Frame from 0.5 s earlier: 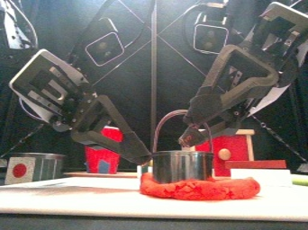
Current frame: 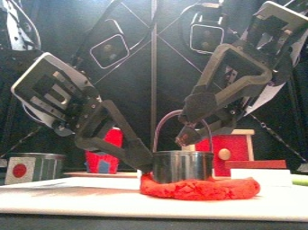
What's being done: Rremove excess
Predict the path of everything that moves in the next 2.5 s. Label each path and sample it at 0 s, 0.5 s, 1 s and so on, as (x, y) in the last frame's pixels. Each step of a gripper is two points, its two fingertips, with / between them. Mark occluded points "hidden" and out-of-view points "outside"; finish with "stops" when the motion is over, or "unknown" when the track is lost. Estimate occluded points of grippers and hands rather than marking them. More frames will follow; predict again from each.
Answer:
round metal cutter with handle: (183, 158) (183, 158) (183, 155) (186, 136) (189, 117) (191, 103)
left gripper: (148, 172)/(152, 168) (150, 178)/(154, 174) (150, 178)/(153, 174) (151, 172)/(155, 168) (153, 167)/(157, 162) (154, 162)/(159, 157)
right gripper: (181, 120)/(178, 143) (176, 132)/(174, 145) (172, 135)/(174, 138) (172, 118)/(174, 121) (172, 101)/(174, 105) (172, 88)/(174, 91)

